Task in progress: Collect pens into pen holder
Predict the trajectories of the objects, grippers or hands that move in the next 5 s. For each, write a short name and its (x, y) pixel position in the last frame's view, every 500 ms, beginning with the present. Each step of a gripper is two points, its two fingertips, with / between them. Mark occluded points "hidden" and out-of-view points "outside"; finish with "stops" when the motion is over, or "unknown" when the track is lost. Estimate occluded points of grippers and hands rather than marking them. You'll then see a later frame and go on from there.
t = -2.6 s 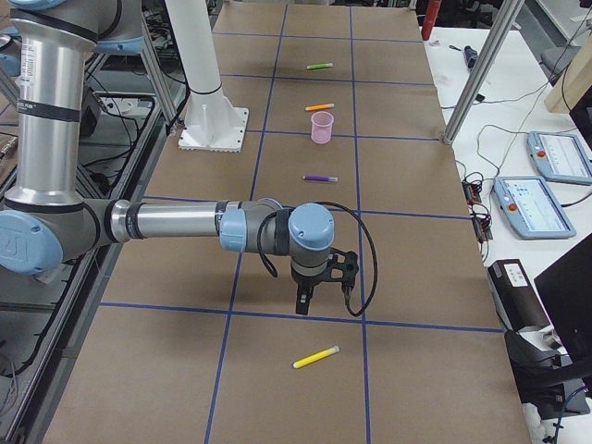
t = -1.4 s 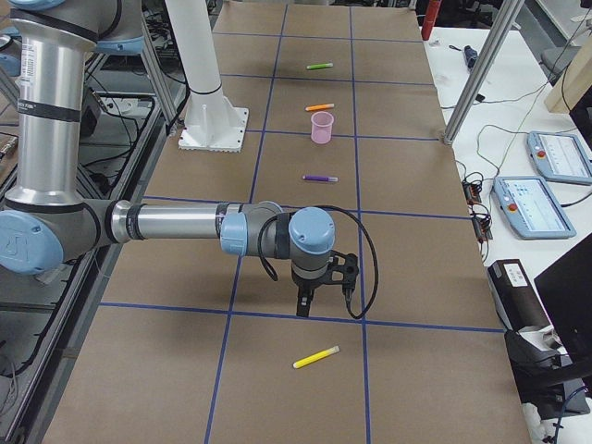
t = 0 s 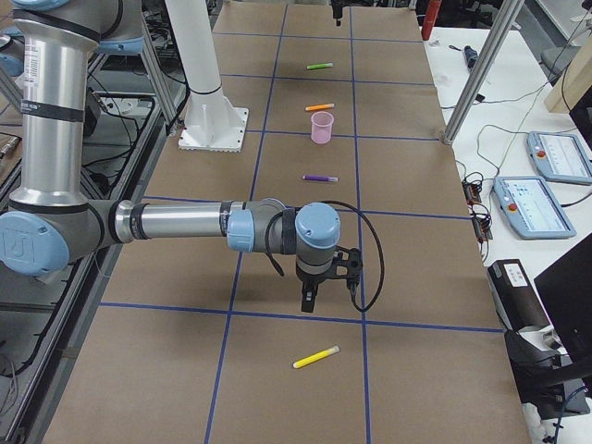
green pen: (319, 66) (319, 66) (319, 66) (319, 66) (319, 66) (319, 66) (326, 62) (338, 55) (349, 50) (358, 47) (364, 46)
robot's left gripper: (335, 21)/(338, 28) (330, 42)/(334, 50) (325, 54)/(329, 64) (326, 61)/(329, 70) (326, 64)/(328, 71) (326, 67)/(327, 70) (326, 67)/(327, 69) (339, 59)/(339, 61) (360, 50)/(360, 51) (371, 46)/(370, 47) (373, 45)/(373, 46)
robot's right gripper: (312, 273)/(308, 305) (311, 277)/(308, 309) (313, 275)/(309, 307) (314, 271)/(311, 304) (315, 271)/(313, 303) (316, 271)/(313, 303) (317, 271)/(315, 303) (320, 276)/(319, 309) (325, 296)/(330, 329) (328, 326)/(337, 359) (326, 335)/(337, 367)

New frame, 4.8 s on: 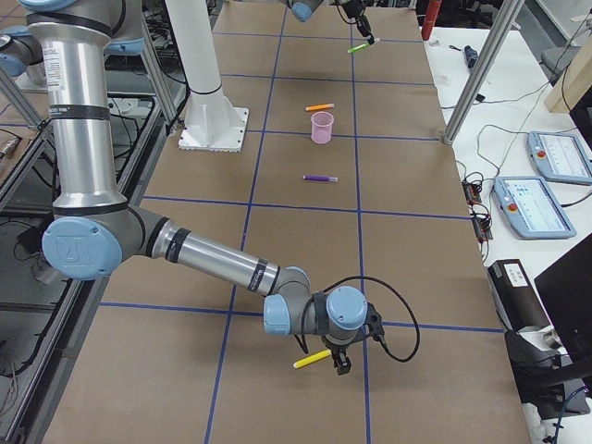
green pen: (364, 45) (364, 46) (365, 46) (365, 47) (365, 47) (365, 47) (365, 47) (364, 47) (356, 57) (346, 68) (339, 82)
yellow pen: (316, 357) (316, 357) (316, 357) (316, 357) (316, 357) (317, 357) (318, 355) (319, 354) (336, 331) (355, 305) (371, 279)
robot's left gripper: (373, 45)/(372, 46) (374, 46)/(373, 47) (374, 46)/(374, 48) (374, 47)/(374, 48) (374, 47)/(374, 48) (374, 47)/(374, 48) (374, 47)/(373, 48) (374, 47)/(373, 48) (374, 45)/(374, 46) (357, 59)/(356, 60) (348, 78)/(347, 78)
robot's right gripper: (327, 332)/(337, 364) (323, 338)/(335, 369) (322, 338)/(333, 364) (323, 342)/(330, 360) (322, 344)/(329, 360) (323, 347)/(328, 360) (323, 349)/(327, 360) (325, 350)/(328, 355) (344, 322)/(347, 327) (369, 294)/(371, 299) (380, 276)/(382, 282)

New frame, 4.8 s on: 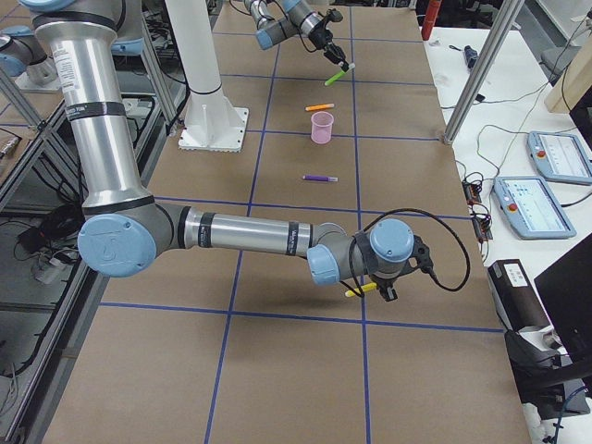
green pen: (339, 75) (337, 96) (335, 106) (333, 114) (329, 119) (325, 124) hidden hidden hidden hidden hidden
yellow pen: (368, 288) (376, 262) (375, 253) (373, 244) (376, 222) (378, 199) (379, 173) (378, 144) (374, 129) (368, 124) (363, 120)
robot's left gripper: (349, 71)/(348, 72) (346, 93)/(344, 94) (342, 105)/(340, 106) (342, 111)/(341, 112) (343, 108)/(339, 110) (345, 101)/(338, 103) (346, 92)/(345, 97) (334, 81)/(336, 91) (327, 88)/(332, 99) (329, 96)/(334, 107) (325, 101)/(329, 112)
robot's right gripper: (377, 281)/(380, 287) (384, 258)/(386, 263) (384, 247)/(386, 252) (383, 242)/(385, 247) (385, 232)/(387, 237) (386, 201)/(389, 205) (388, 161)/(391, 166) (387, 133)/(390, 137) (377, 119)/(379, 123) (369, 114)/(372, 118) (368, 112)/(370, 116)

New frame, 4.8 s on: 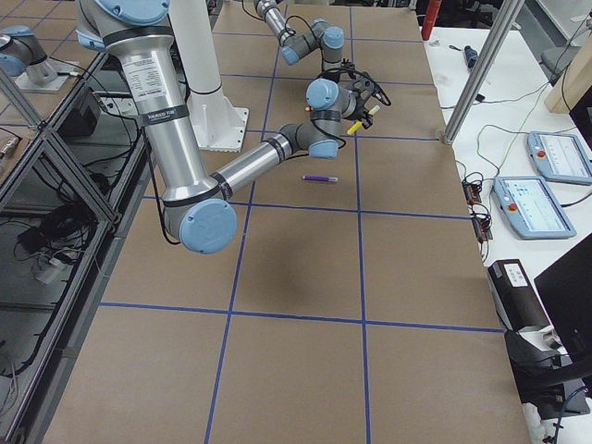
yellow pen: (364, 120) (363, 118) (362, 116) (362, 114) (362, 112) (354, 98) (345, 94) (338, 100) (332, 107) (328, 115) (324, 123)
orange pen: (319, 107) (319, 107) (319, 107) (320, 104) (320, 102) hidden (345, 72) (347, 70) stops
robot's left gripper: (327, 100)/(331, 111) (322, 104)/(326, 113) (323, 107)/(325, 112) (323, 108)/(324, 111) (324, 102)/(325, 104) (342, 82)/(343, 83) (350, 73)/(351, 75) stops
robot's right gripper: (368, 114)/(370, 117) (367, 110)/(370, 114) (367, 110)/(370, 114) (367, 110)/(370, 114) (366, 106)/(369, 109) (359, 91)/(361, 95) (347, 88)/(349, 91) (340, 95)/(342, 98) (335, 102)/(337, 104) (334, 108)/(336, 111) (333, 102)/(339, 112)

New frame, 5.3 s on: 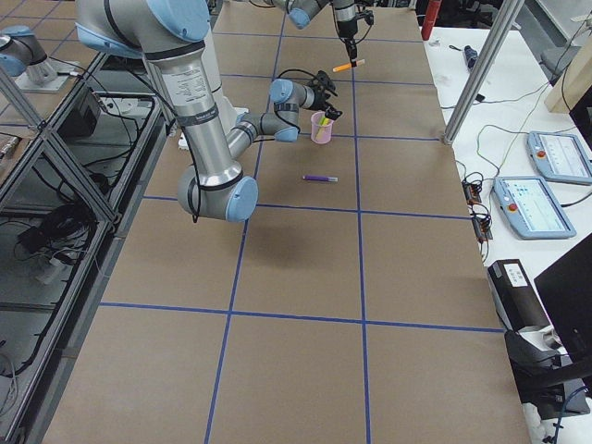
orange pen: (349, 66) (345, 69) (342, 72) (339, 75) hidden hidden hidden hidden hidden hidden hidden
robot's left gripper: (353, 67)/(354, 68) (361, 49)/(361, 50) (354, 59)/(353, 60) (346, 77)/(344, 78) (347, 93)/(346, 94) (339, 100)/(337, 101) (337, 105)/(336, 106) (337, 107)/(336, 109) (337, 109)/(335, 110) (337, 109)/(334, 111) (337, 98)/(329, 102)
robot's right gripper: (331, 99)/(341, 114) (340, 105)/(349, 123) (351, 129)/(354, 149) (351, 148)/(350, 166) (349, 148)/(349, 166) (345, 150)/(344, 168) (339, 156)/(339, 173) (338, 159)/(338, 177) stops

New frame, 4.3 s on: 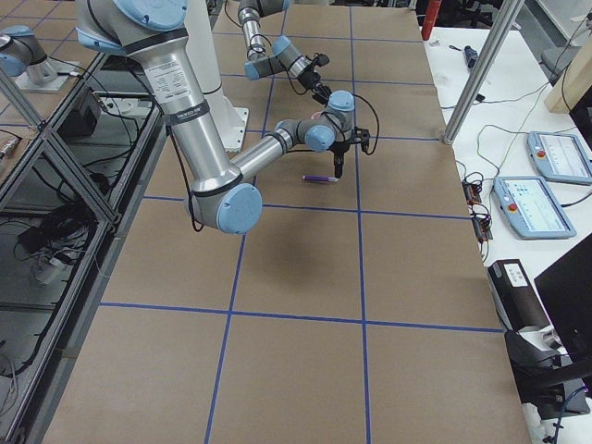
robot's left gripper: (337, 110)/(335, 112) (337, 103)/(330, 107) (341, 94)/(333, 98) (352, 90)/(345, 94) (360, 81)/(356, 87) (362, 78)/(359, 84) stops
robot's right gripper: (338, 160)/(338, 177) (338, 160)/(338, 177) (336, 164)/(335, 181) (334, 167)/(334, 184) (332, 167)/(332, 184) (330, 168)/(329, 185) (329, 171)/(328, 187) stops

